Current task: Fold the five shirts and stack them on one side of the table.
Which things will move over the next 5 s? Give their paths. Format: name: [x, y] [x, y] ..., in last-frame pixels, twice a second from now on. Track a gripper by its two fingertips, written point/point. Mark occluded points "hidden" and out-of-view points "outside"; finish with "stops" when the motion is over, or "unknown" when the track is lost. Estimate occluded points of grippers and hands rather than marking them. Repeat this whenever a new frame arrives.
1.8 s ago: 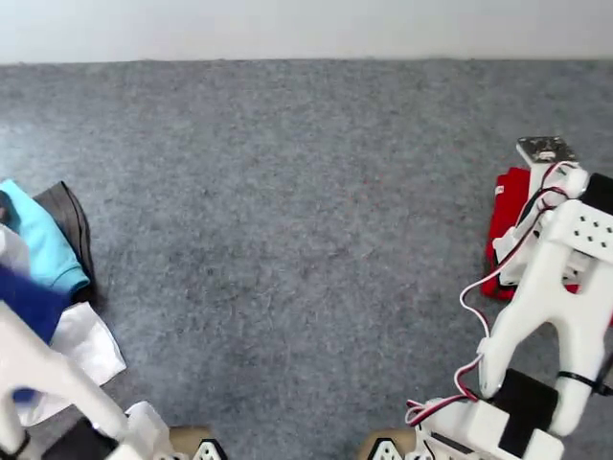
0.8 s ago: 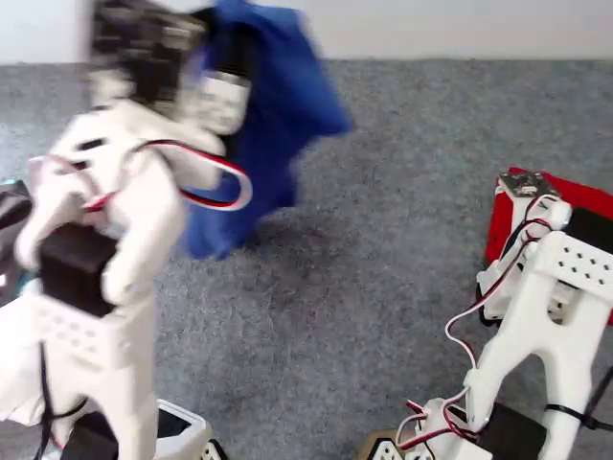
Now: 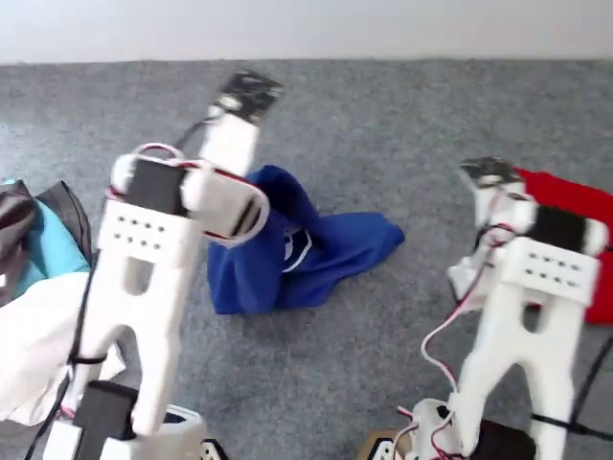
blue T-shirt: [289, 251] [277, 255] [273, 256] [273, 256] [273, 256] [273, 256] [273, 252] [270, 248] [264, 254] stops
left gripper: [247, 199]/[259, 201] [182, 237]/[193, 234] [186, 250]/[202, 250] [221, 251]/[245, 257] [205, 249]/[233, 253] [215, 240]/[230, 243] [199, 215]/[209, 215] [169, 210]/[179, 210] [152, 241]/[164, 243] [151, 251]/[163, 252] [151, 251]/[163, 253]
right gripper: [464, 302]/[477, 305] [405, 291]/[420, 295] [386, 291]/[402, 297] [389, 298]/[406, 304] [418, 305]/[434, 309] [418, 305]/[434, 309] [419, 300]/[436, 303] [399, 269]/[419, 268] [332, 246]/[356, 240] [285, 234]/[310, 224] [269, 235]/[291, 226]

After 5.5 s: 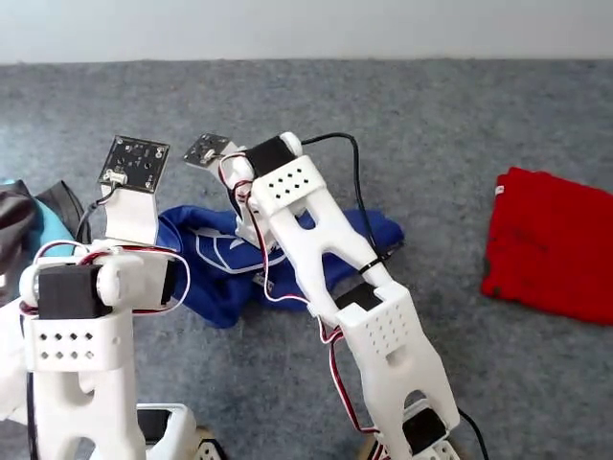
blue T-shirt: [263, 258] [264, 258] [265, 257] [268, 236] [259, 185] [245, 163] [252, 194] [263, 254] [302, 251] [312, 238] [312, 234]
left gripper: [151, 251]/[163, 253] [152, 252]/[163, 254] [153, 249]/[165, 251] [144, 210]/[156, 210] [81, 100]/[97, 100] [13, 45]/[26, 52] [0, 91]/[5, 99] [0, 163]/[5, 172] [170, 107]/[184, 105] [176, 69]/[190, 69] [178, 95]/[191, 96]
right gripper: [257, 238]/[276, 229] [271, 233]/[282, 230] [278, 226]/[288, 222] [310, 174]/[319, 170] [394, 108]/[405, 103] [487, 85]/[500, 80] [544, 114]/[560, 105] [582, 187]/[603, 171] [465, 168]/[475, 163] [447, 119]/[458, 115] [434, 133]/[445, 129]

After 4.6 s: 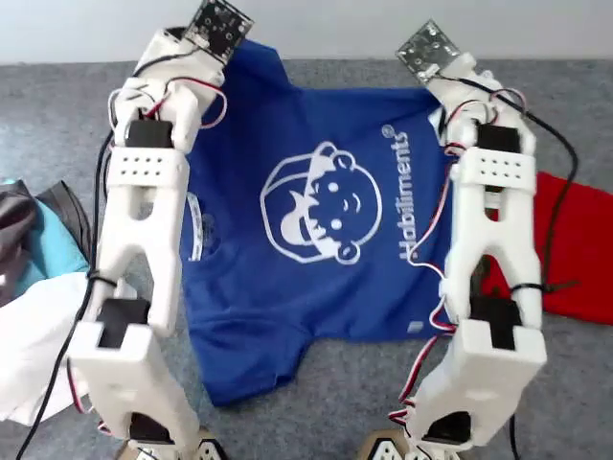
blue T-shirt: [312, 222] [312, 239] [311, 259] [311, 276] stops
left gripper: [175, 53]/[189, 53] [179, 111]/[192, 112] [188, 176]/[201, 178] [193, 272]/[205, 274] [200, 343]/[212, 343] [188, 309]/[206, 310] [178, 267]/[201, 269] [181, 247]/[205, 249] [176, 240]/[199, 241] [172, 223]/[195, 223] [151, 217]/[172, 215]
right gripper: [440, 103]/[450, 100] [432, 143]/[443, 140] [432, 185]/[443, 182] [451, 235]/[461, 234] [461, 249]/[475, 252] [464, 242]/[483, 246] [450, 225]/[473, 231] [426, 238]/[446, 244] [423, 271]/[439, 275] [412, 269]/[428, 273] [387, 271]/[403, 275]

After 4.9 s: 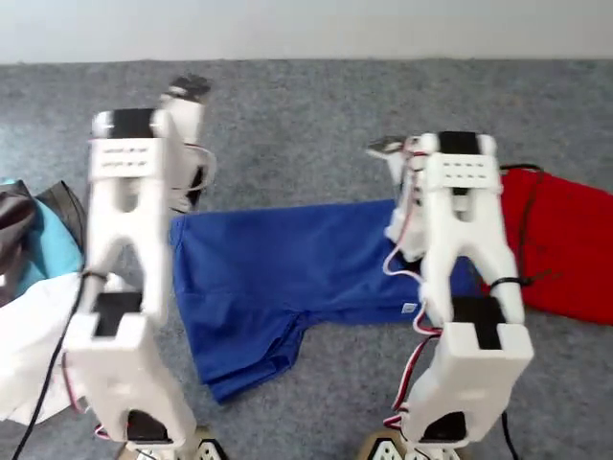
left gripper: [170, 210]/[192, 208] [99, 238]/[120, 234] [28, 267]/[48, 261] [0, 278]/[19, 271] [0, 278]/[19, 271] [0, 278]/[19, 271] [0, 286]/[16, 279] stops
right gripper: [402, 263]/[419, 267] [343, 296]/[358, 298] [284, 330]/[298, 328] [261, 340]/[275, 337] [262, 346]/[275, 343] [260, 347]/[275, 347] [243, 382]/[254, 367] [228, 396]/[236, 380] [219, 376]/[229, 368] [216, 336]/[227, 332] [221, 289]/[232, 284]

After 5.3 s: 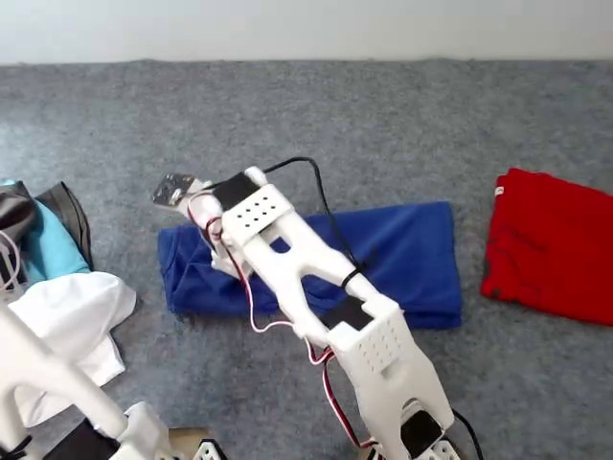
left gripper: [0, 289]/[14, 283] [29, 279]/[46, 275] [42, 275]/[61, 272] [33, 281]/[52, 277] [23, 287]/[42, 281] [17, 290]/[36, 284] [17, 290]/[36, 284] [21, 293]/[40, 286] [28, 297]/[47, 291] [32, 300]/[51, 293] [33, 302]/[52, 295]
right gripper: [229, 270]/[239, 265] [233, 260]/[251, 253] [239, 259]/[260, 251] [249, 273]/[267, 267] [259, 286]/[274, 282] [276, 304]/[287, 300] [253, 297]/[264, 293] [213, 286]/[224, 282] [264, 290]/[275, 287] [384, 283]/[397, 282] [426, 324]/[440, 324]

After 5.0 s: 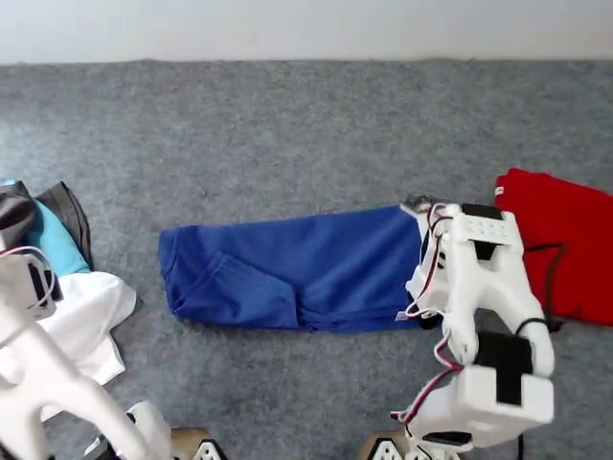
blue T-shirt: [314, 269] [314, 269] [314, 269] [314, 269] [348, 268] [341, 270] [311, 272] [292, 272] stops
left gripper: [33, 302]/[52, 295] [46, 311]/[65, 305] [46, 311]/[65, 305] [46, 311]/[65, 305] [46, 311]/[65, 305] [46, 311]/[65, 305] [45, 311]/[64, 305] [43, 310]/[62, 304] [41, 308]/[60, 301] stops
right gripper: [426, 324]/[440, 324] [429, 267]/[458, 271] [423, 270]/[450, 273] [417, 273]/[442, 274] [460, 263]/[474, 266] [421, 246]/[432, 248] [326, 260]/[337, 258] [260, 266]/[275, 260] [266, 249]/[287, 243] [302, 253]/[318, 249] [226, 302]/[241, 297]

